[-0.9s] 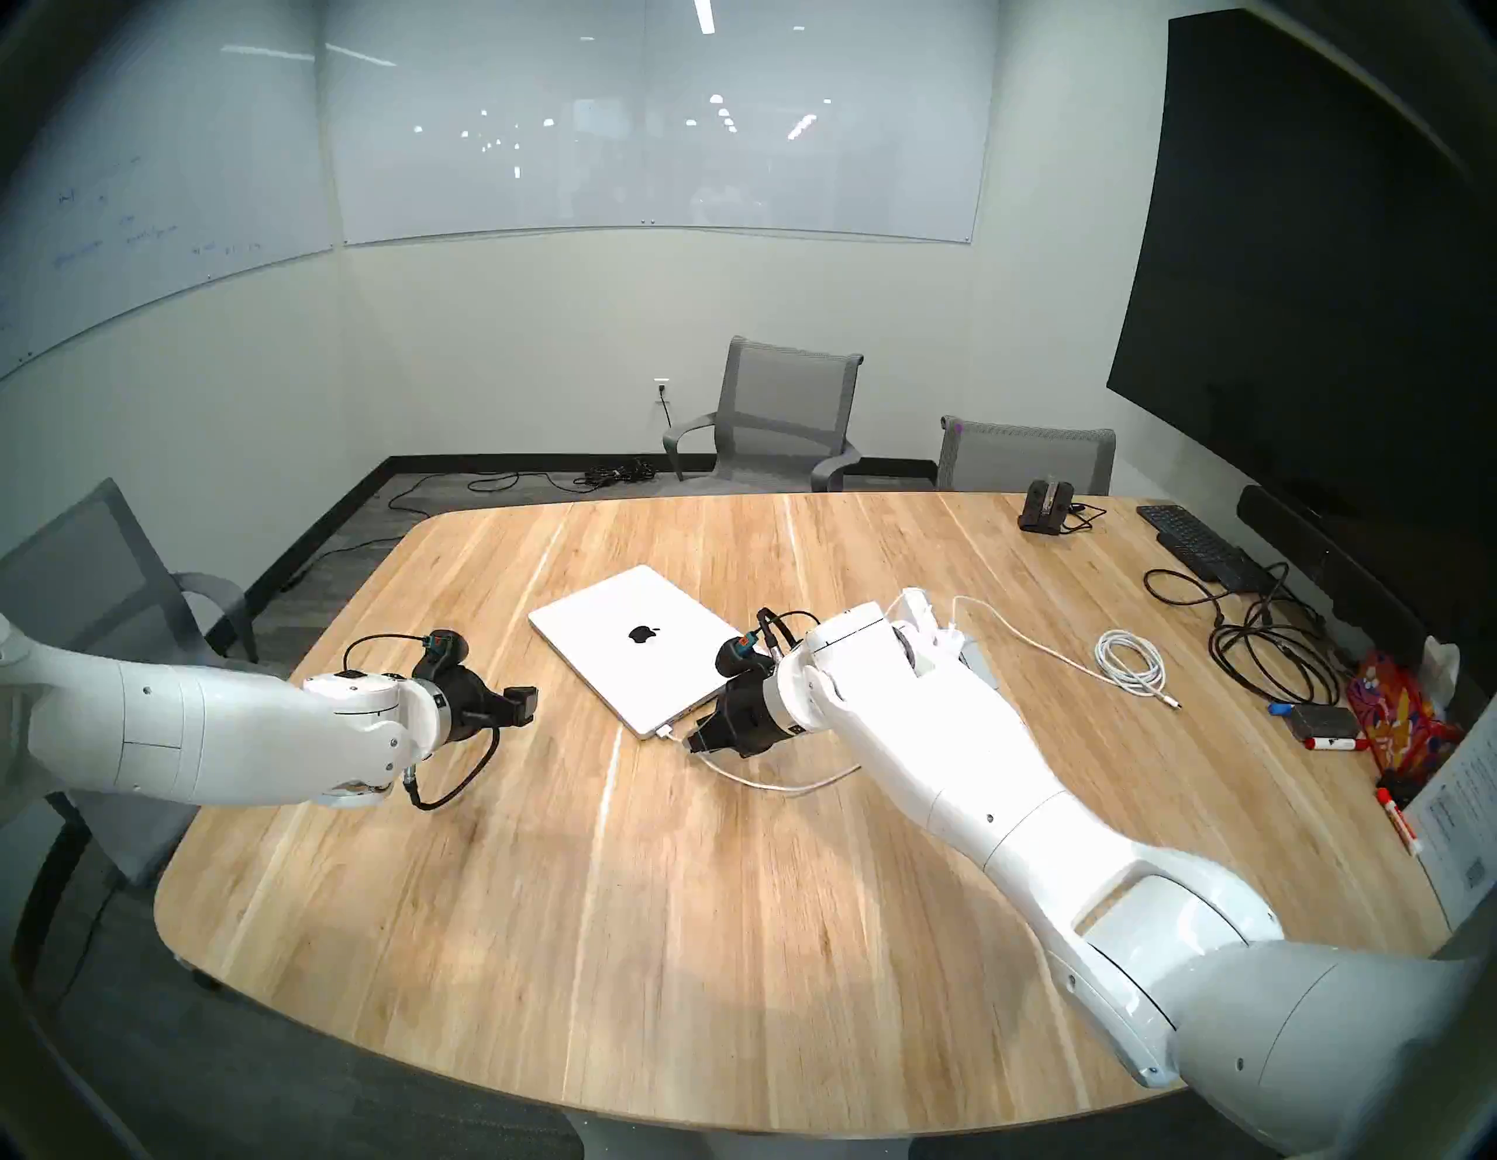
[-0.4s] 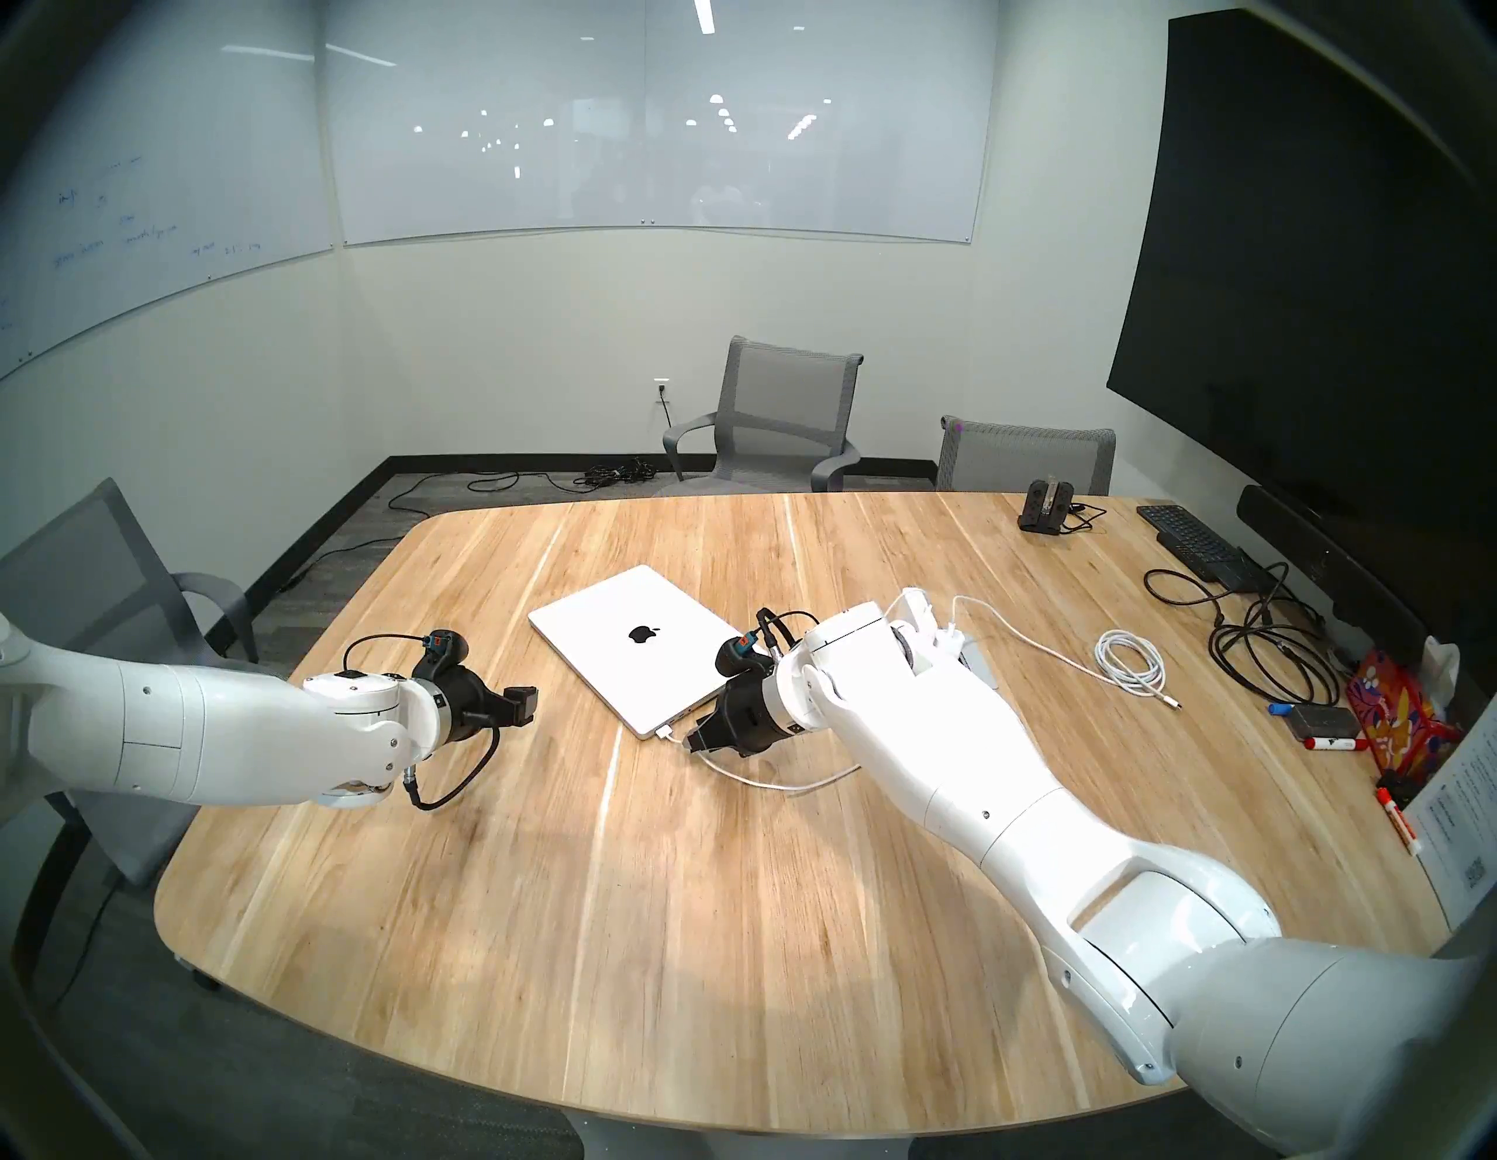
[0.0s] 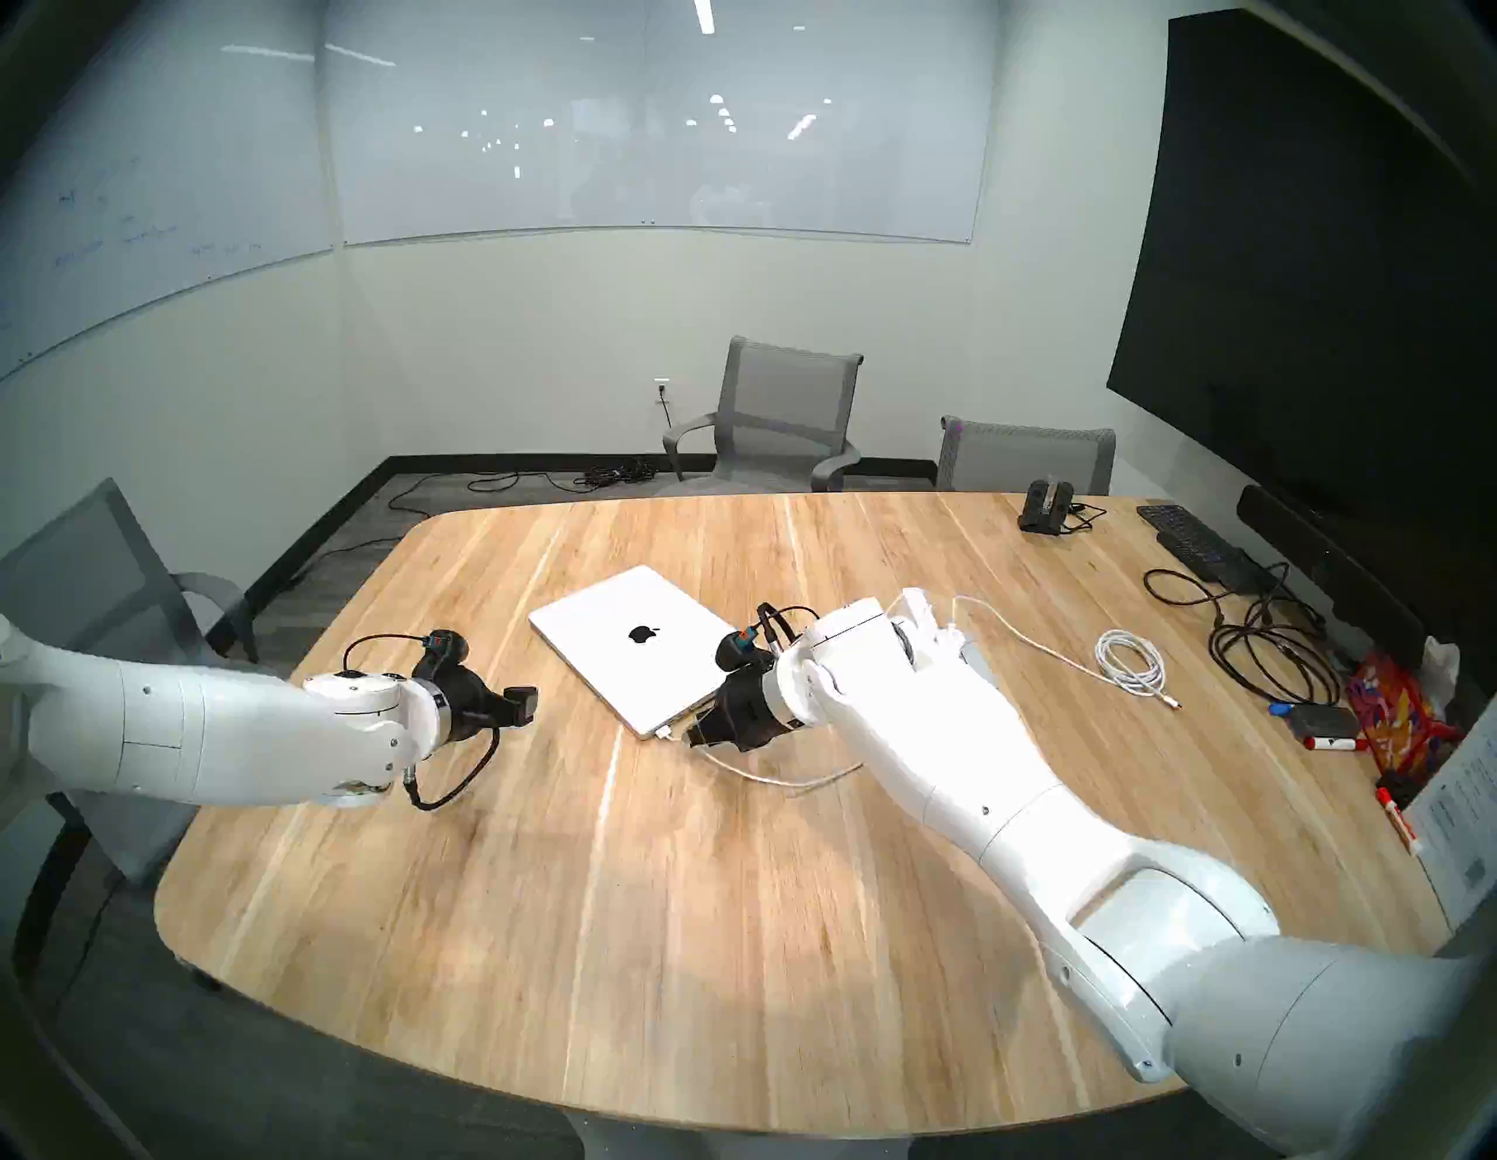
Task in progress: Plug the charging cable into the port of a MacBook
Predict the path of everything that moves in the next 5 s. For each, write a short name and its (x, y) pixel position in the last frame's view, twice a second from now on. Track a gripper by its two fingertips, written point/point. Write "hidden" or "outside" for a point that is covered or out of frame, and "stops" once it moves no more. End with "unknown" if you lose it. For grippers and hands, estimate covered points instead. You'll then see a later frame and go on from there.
robot's right gripper: (686, 737)/(685, 738) (683, 730)/(682, 730) (702, 714)/(657, 736) (707, 710)/(661, 735) (729, 712)/(682, 742) (771, 693)/(723, 726) (818, 672)/(766, 709) (890, 680)/(835, 716) (982, 684)/(919, 711) (1037, 679)/(968, 702) (1041, 679)/(970, 703)

